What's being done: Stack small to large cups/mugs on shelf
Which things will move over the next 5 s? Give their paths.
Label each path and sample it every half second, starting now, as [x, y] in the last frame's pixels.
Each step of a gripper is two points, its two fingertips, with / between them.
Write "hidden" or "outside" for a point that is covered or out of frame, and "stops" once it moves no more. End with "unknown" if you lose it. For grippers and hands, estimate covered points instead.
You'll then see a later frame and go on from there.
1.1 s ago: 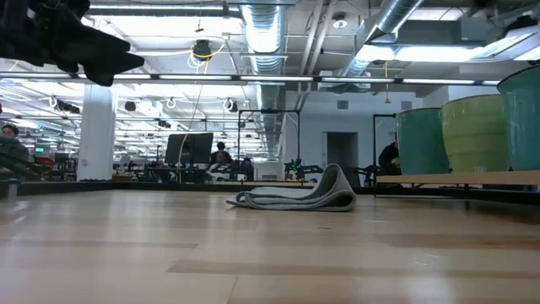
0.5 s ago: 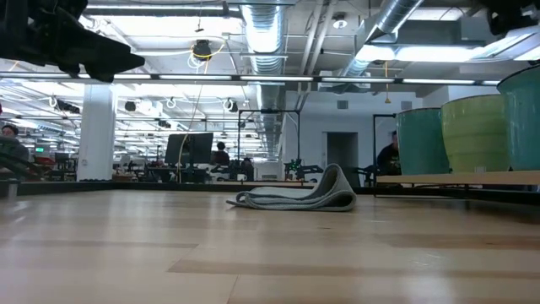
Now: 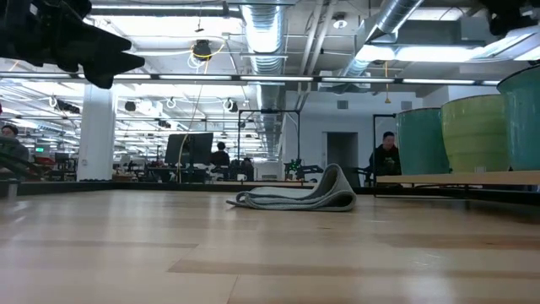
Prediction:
robot's left gripper: [144, 61]/[131, 48] [142, 46]/[125, 32] [144, 46]/[127, 33] [145, 47]/[128, 34] [151, 46]/[137, 36] [158, 70]/[153, 62] [159, 60]/[154, 52] [159, 73]/[153, 64] [158, 71]/[152, 63] [158, 84]/[151, 75] [158, 89]/[151, 80]
robot's right gripper: outside outside outside/[441, 8] [431, 39]/[439, 42] [427, 50]/[434, 52] [427, 55]/[435, 56] [426, 56]/[432, 58] [418, 64]/[423, 67] [413, 68]/[419, 70] [410, 81]/[416, 83] [409, 94]/[414, 97]

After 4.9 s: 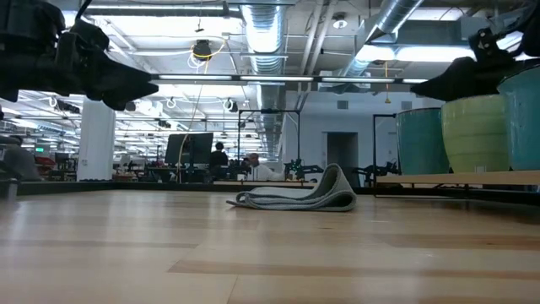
robot's left gripper: [158, 88]/[151, 80] [157, 88]/[148, 79] [150, 65]/[138, 54] [148, 77]/[137, 66] stops

